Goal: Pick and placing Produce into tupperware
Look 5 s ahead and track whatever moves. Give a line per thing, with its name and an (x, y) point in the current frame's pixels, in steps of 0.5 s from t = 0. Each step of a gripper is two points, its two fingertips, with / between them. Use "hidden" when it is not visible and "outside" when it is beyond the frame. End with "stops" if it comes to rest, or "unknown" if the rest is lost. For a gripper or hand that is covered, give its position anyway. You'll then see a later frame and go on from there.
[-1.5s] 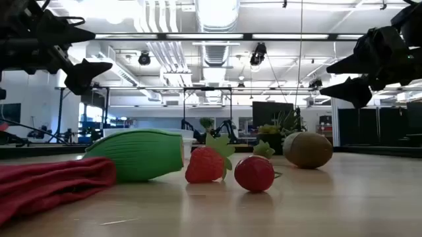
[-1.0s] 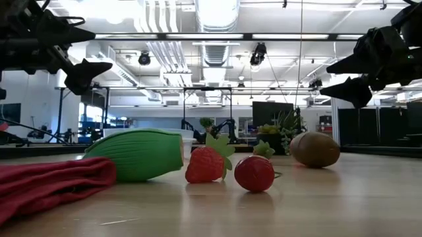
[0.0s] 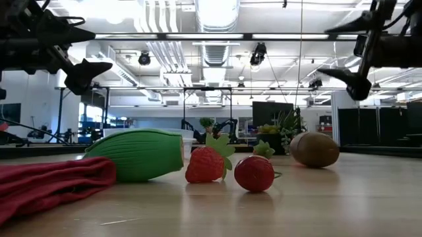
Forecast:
robot's left gripper: (106, 74)/(90, 48) (106, 74)/(90, 48) (106, 74)/(90, 48) (106, 74)/(90, 48) (104, 35)/outside (98, 14)/outside stops
robot's right gripper: (321, 37)/(316, 72) (313, 31)/(313, 68) (315, 74)/(335, 78) (304, 83)/(317, 82) (300, 68)/(316, 70) (298, 71)/(313, 72) (294, 86)/(314, 88) (301, 116)/(316, 113) (299, 151)/(310, 145) (303, 161)/(314, 155) (301, 159)/(309, 156)

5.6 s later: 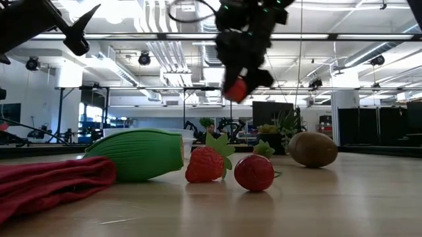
red toy tomato: (235, 90) (181, 103) hidden hidden hidden hidden hidden hidden hidden hidden hidden
robot's left gripper: (98, 13)/outside (98, 13)/outside (97, 12)/outside (99, 15)/outside (86, 51)/(71, 28) (80, 39)/(64, 16) (73, 31)/(59, 8) (77, 42)/(66, 22) (77, 41)/(65, 22) (67, 58)/(52, 43) (67, 58)/(53, 43)
robot's right gripper: (226, 95)/(238, 104) (169, 106)/(182, 116) (165, 122)/(179, 127) (169, 92)/(184, 99) (196, 92)/(204, 98) (227, 115)/(231, 115) (218, 145)/(223, 143) (217, 159)/(222, 155) (216, 160)/(221, 157) (210, 118)/(212, 119) (221, 125)/(223, 125)

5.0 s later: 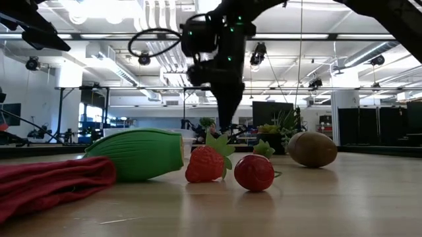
robot's right gripper: (224, 127)/(225, 128) (221, 146)/(220, 142) (219, 151)/(219, 147) (219, 156)/(220, 154) (206, 132)/(207, 131) (175, 125)/(178, 126) (174, 107)/(179, 109) (235, 117)/(237, 119) (291, 114)/(312, 115) (296, 130)/(329, 132) (299, 141)/(335, 145)

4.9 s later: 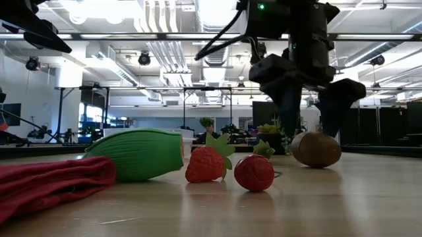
brown toy kiwi: (316, 149) (322, 149) (322, 149) (284, 120) (184, 114) hidden hidden hidden hidden hidden hidden
robot's right gripper: (293, 137)/(330, 142) (304, 157)/(342, 159) (306, 157)/(333, 159) (269, 124)/(295, 134) (169, 111)/(189, 124) (148, 127)/(171, 137) (206, 104)/(225, 105) (328, 99)/(346, 95) outside outside outside

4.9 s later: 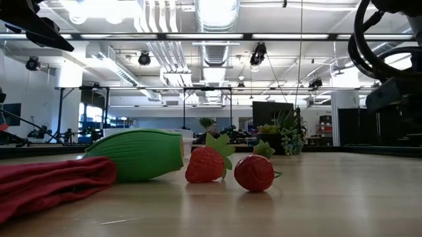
robot's right gripper: outside outside outside outside outside outside outside (271, 92)/(283, 97) (181, 95)/(189, 100) (164, 115)/(174, 119) (213, 111)/(225, 112)

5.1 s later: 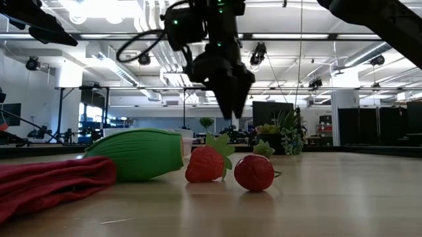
toy strawberry with green leaves: (261, 155) (261, 155) (261, 155) (261, 155) (261, 155) (264, 155) (251, 103) (233, 38) (192, 31) (156, 84) hidden
robot's right gripper: (230, 117)/(239, 116) (258, 114)/(273, 112) (260, 116)/(284, 118) (253, 142)/(277, 144) (254, 151)/(274, 152) (258, 156)/(274, 156) (262, 156)/(275, 155) (244, 57)/(259, 63) (177, 29)/(188, 40) (138, 89)/(149, 98) (137, 89)/(157, 103)

